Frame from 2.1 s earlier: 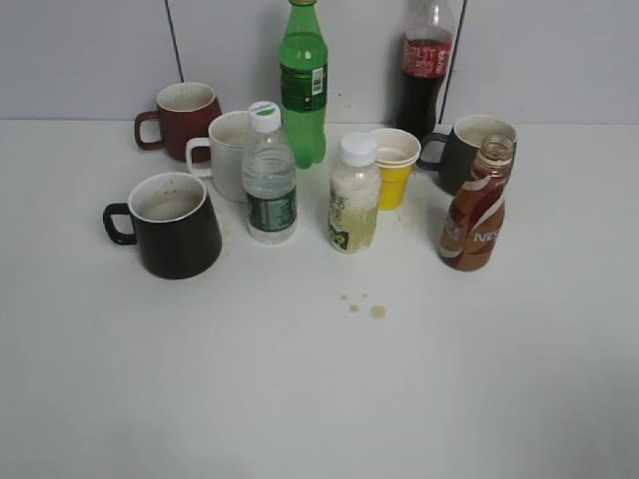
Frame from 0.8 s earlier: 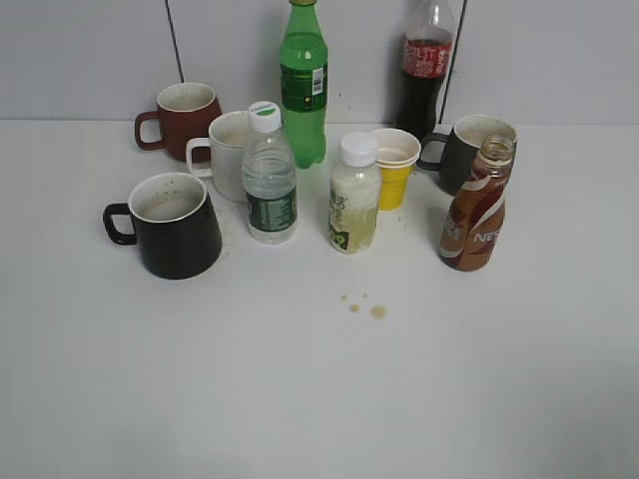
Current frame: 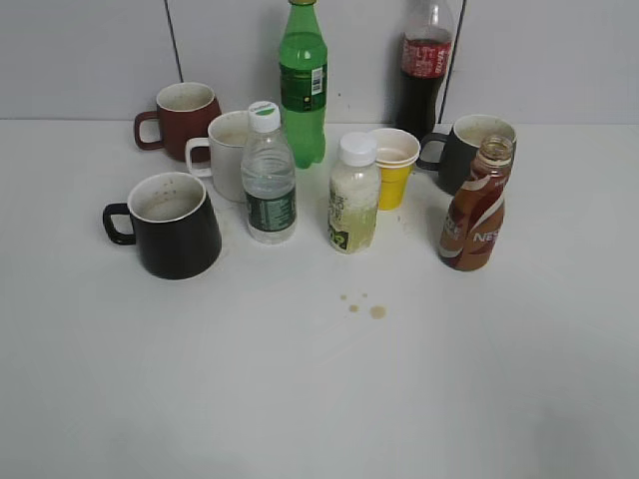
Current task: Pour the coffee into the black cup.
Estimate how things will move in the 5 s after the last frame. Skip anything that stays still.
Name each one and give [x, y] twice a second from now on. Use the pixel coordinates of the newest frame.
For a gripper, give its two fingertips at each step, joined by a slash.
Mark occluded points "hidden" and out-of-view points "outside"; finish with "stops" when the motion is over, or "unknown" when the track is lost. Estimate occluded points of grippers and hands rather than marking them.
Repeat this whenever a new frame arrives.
black mug with white interior: [171, 225] [171, 225] [171, 225] [171, 225] [171, 225] [171, 225] [171, 225] [172, 222] [174, 218] [168, 211] [175, 204]
robot's left gripper: outside outside outside [35, 177]/[58, 178] [45, 200]/[68, 203] [61, 239]/[94, 245] [86, 220]/[117, 226] [112, 207]/[136, 213] [132, 198]/[138, 200] [129, 182]/[133, 183] [120, 163]/[125, 165]
robot's right gripper: outside outside [628, 123]/outside [579, 174]/outside [530, 233]/[589, 217] [516, 247]/[572, 229] [518, 247]/[574, 229] [518, 247]/[574, 229] [487, 259]/[539, 240] [454, 237]/[499, 221] [439, 224]/[475, 212]

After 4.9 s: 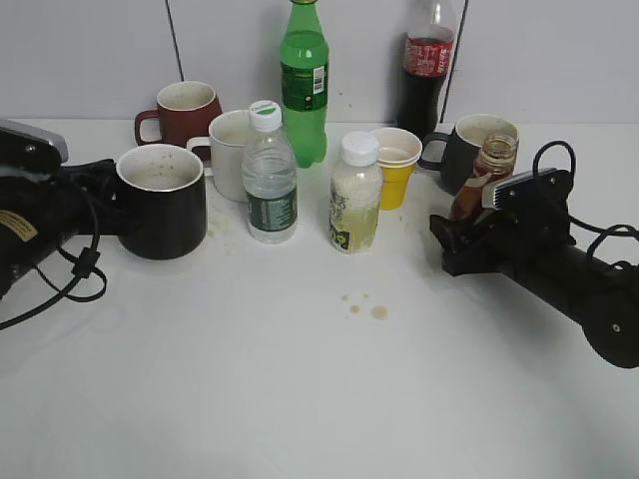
black mug with white interior: [159, 202] [225, 214] [290, 226] [321, 229] [334, 241] [340, 249] [340, 250] [340, 250] [340, 250] [340, 250] [340, 242]
brown Nescafe coffee bottle: [478, 206] [460, 168] [442, 130] [430, 113] [424, 110] [420, 111] [417, 112] [416, 114] [416, 114] [417, 112] [432, 87]
robot's left gripper: [114, 168]/[118, 169] [183, 176]/[187, 178] [258, 166]/[262, 169] [291, 169]/[294, 171] [301, 178]/[305, 181] [311, 183]/[314, 186] [311, 183]/[314, 186] [311, 183]/[314, 186] [311, 184]/[314, 187] [311, 184]/[314, 187] [311, 177]/[314, 179]
robot's right gripper: [437, 225]/[479, 211] [435, 199]/[471, 182] [411, 140]/[445, 98] [406, 129]/[427, 77] [408, 123]/[424, 70] [411, 120]/[421, 67] [411, 116]/[420, 63] [412, 115]/[420, 63] [412, 115]/[419, 63] [412, 115]/[419, 63] [409, 106]/[433, 52]

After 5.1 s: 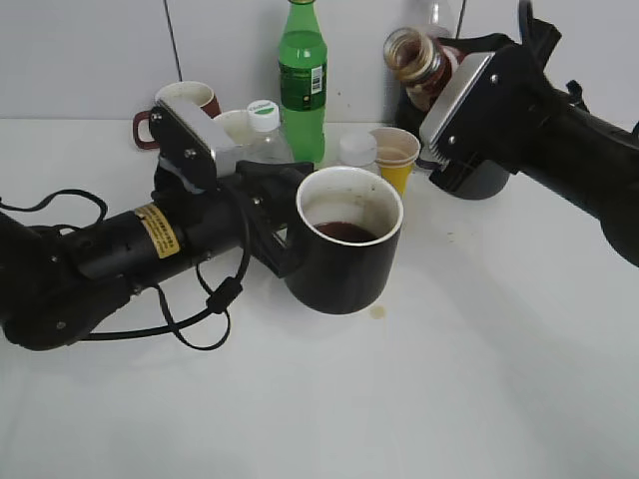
black mug with white interior: [340, 239] [251, 214] [172, 204] [167, 212] [177, 210] stops
brown Nescafe coffee bottle: [436, 80] [513, 111] [534, 178] [517, 209] [507, 200] [489, 187] [482, 193] [476, 199] stops
robot's left gripper: [309, 172]/[312, 175] [207, 158]/[211, 160] [109, 169]/[113, 170] [124, 188]/[128, 188] [129, 188]/[135, 189] [116, 200]/[136, 202] [92, 202]/[113, 204] [46, 169]/[70, 170] outside outside outside
robot's right gripper: [413, 100]/[445, 51] [460, 150]/[508, 136] [486, 204]/[533, 198] [476, 236]/[521, 230] [467, 223]/[511, 216] [446, 216]/[487, 209] [435, 229]/[485, 220] [459, 254]/[514, 243] [514, 281]/[577, 266] outside outside

